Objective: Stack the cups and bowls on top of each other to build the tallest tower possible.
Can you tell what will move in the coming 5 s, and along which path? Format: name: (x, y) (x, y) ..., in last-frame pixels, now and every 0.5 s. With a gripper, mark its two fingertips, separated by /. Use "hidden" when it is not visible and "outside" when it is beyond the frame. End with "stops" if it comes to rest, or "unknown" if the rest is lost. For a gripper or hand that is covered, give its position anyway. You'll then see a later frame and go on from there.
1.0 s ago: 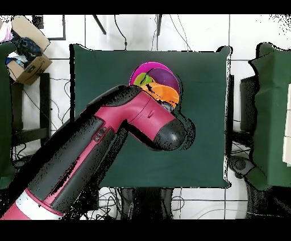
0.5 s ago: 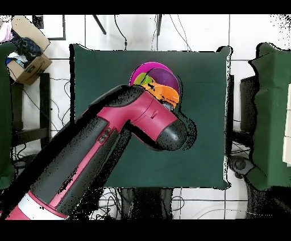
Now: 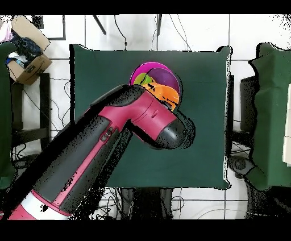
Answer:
gripper: (147, 110)/(147, 110) (149, 109)/(139, 108) (149, 108)/(139, 108) (149, 110)/(139, 110) (162, 118)/(152, 115) (163, 129)/(156, 121) (177, 138)/(169, 128) (177, 142)/(169, 130) (190, 150)/(180, 134) (213, 137)/(208, 116) (228, 106)/(233, 79)

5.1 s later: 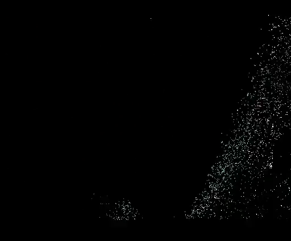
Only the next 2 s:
gripper: (228, 99)/(235, 72) (203, 84)/(217, 64) (181, 80)/(200, 65) (178, 85)/(201, 71) (156, 88)/(183, 78)

